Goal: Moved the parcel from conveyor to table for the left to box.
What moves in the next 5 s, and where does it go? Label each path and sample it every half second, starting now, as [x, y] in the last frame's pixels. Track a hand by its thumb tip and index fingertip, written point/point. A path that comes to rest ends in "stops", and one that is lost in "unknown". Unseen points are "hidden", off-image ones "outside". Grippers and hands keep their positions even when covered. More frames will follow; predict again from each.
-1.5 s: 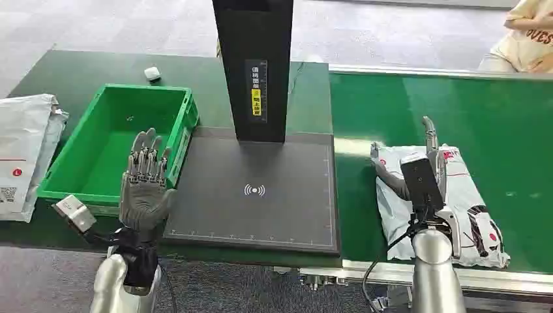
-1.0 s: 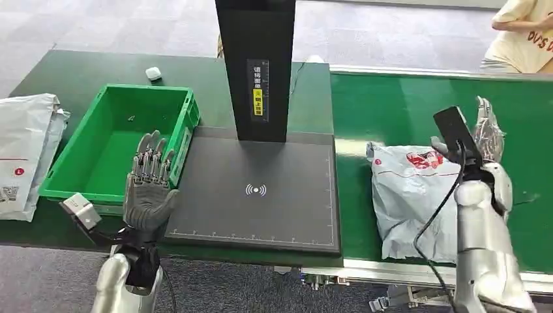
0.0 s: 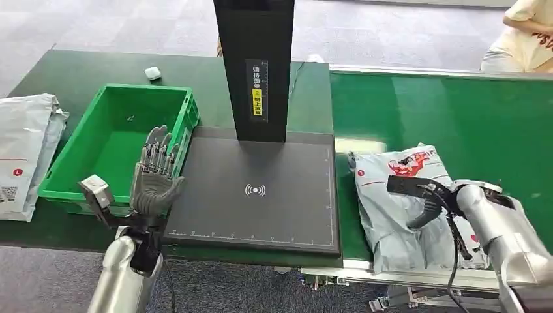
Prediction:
white printed mailer bag: [416, 212] [411, 211] [405, 209] [396, 203] [399, 165] [426, 116] [407, 121] [273, 194] [275, 193] [270, 193] [259, 190]
white mailer bag with red logo: hidden hidden hidden hidden [551, 157] [550, 160] [549, 163] [549, 168] [548, 172] [547, 175] [545, 178]
left robot hand: [183, 178]/[178, 144] [182, 185]/[177, 152] [181, 192]/[176, 159] [179, 198]/[174, 166] [173, 199]/[165, 166] [163, 197]/[151, 162] [159, 193]/[147, 157] [149, 179]/[138, 148] [144, 176]/[131, 147] [143, 180]/[129, 151] [143, 186]/[128, 156]
right robot hand: [410, 226]/[416, 194] [402, 219]/[406, 190] [394, 213]/[395, 186] [386, 202]/[386, 177] [389, 176]/[400, 153] [404, 160]/[436, 133] [387, 169]/[411, 147] [266, 190]/[260, 171] [265, 187]/[265, 167] [257, 181]/[254, 145] [254, 170]/[254, 111]

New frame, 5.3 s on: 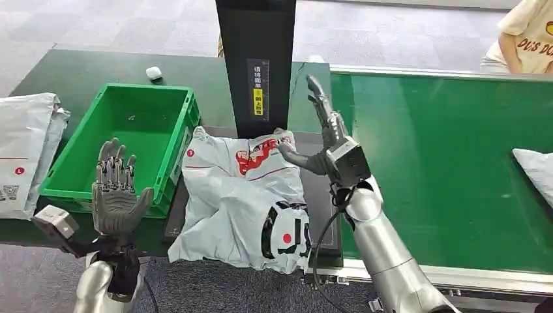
white printed mailer bag: [243, 202] [243, 202] [244, 202] [246, 202] [247, 201] [246, 200] [216, 179] [175, 149] [137, 130] [101, 119] [91, 144]
white mailer bag with red logo: [545, 180] [544, 183] [544, 187] [543, 191] [542, 195] [539, 196] [536, 196] [531, 197] [526, 197] [522, 196] [518, 196]
left robot hand: [149, 188]/[134, 156] [185, 184]/[167, 141] [215, 196]/[209, 158] [246, 208]/[251, 175] [276, 220]/[293, 192] [277, 220]/[289, 201] [239, 176]/[230, 159] [186, 157]/[167, 136] [149, 127]/[128, 105] [121, 91]/[103, 70] [116, 107]/[98, 88]
right robot hand: [280, 146]/[308, 77] [332, 144]/[378, 76] [342, 141]/[394, 74] [353, 138]/[410, 72] [363, 136]/[426, 70] [368, 140]/[431, 77] [383, 162]/[453, 99] [390, 160]/[464, 97] [386, 159]/[460, 95] [375, 159]/[444, 93] [360, 156]/[424, 90]

